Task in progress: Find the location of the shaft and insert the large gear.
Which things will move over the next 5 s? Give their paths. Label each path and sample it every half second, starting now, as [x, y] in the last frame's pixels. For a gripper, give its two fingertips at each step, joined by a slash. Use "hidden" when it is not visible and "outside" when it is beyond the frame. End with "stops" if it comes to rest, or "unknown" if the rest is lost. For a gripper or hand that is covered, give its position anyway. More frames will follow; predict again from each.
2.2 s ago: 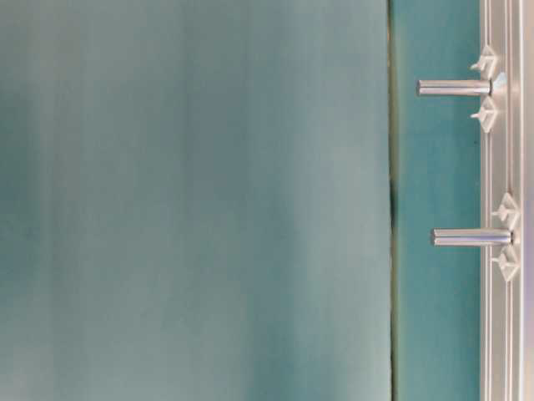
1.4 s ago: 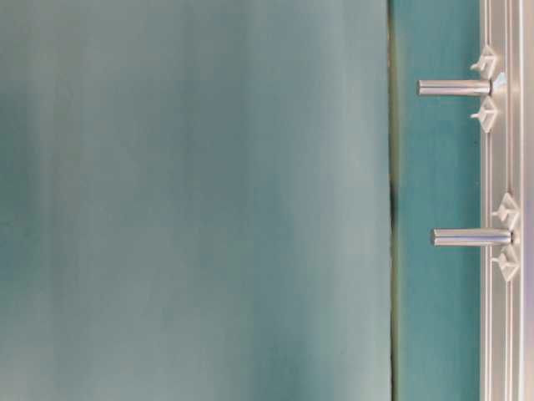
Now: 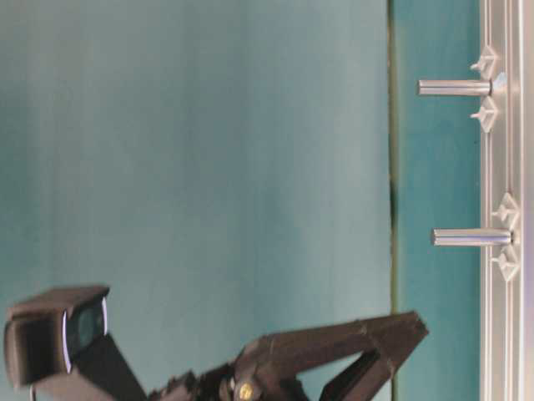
robot's left gripper: [399, 320]/[400, 322] [457, 291]/[459, 292] [532, 282]/outside outside outside outside outside outside outside outside outside

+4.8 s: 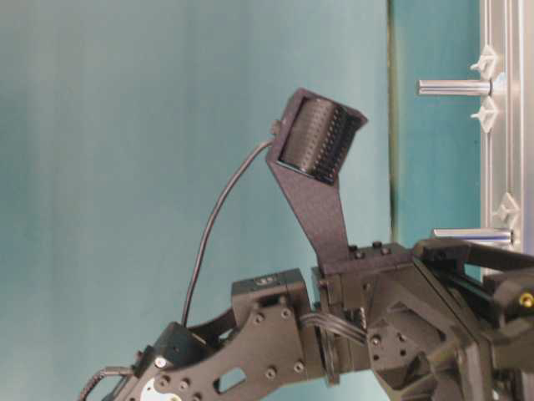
large blue gear: hidden [532, 263] [470, 201] [410, 163] [387, 121] [393, 94] [405, 87] [411, 90] [420, 81] [416, 81] [416, 83]
robot's left gripper: outside [515, 237]/outside [406, 178]/[447, 189] [350, 146]/[376, 144] [329, 107]/[350, 102] [336, 75]/[358, 64] [368, 82]/[395, 71] [367, 82]/[394, 75] [374, 76]/[403, 66] [373, 82]/[400, 71] [372, 88]/[398, 79]

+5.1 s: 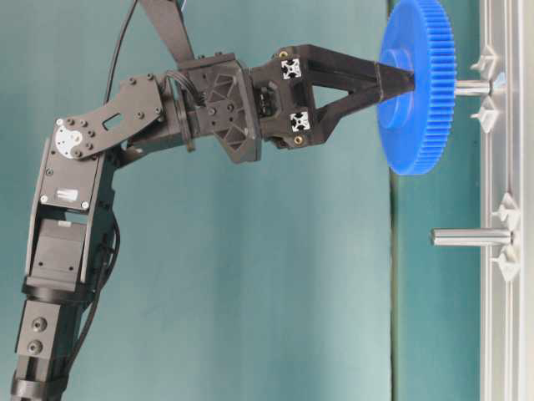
large blue gear: [416, 84] [416, 84] [417, 84] [430, 84] [474, 84] stops
robot's left gripper: [373, 88]/[399, 79] [371, 87]/[398, 78] [372, 87]/[398, 77] [360, 83]/[390, 68] [353, 79]/[382, 63] [353, 78]/[382, 59] [358, 71]/[388, 52] [336, 61]/[362, 37] [308, 71]/[326, 42] [298, 73]/[314, 42] [300, 77]/[316, 45]

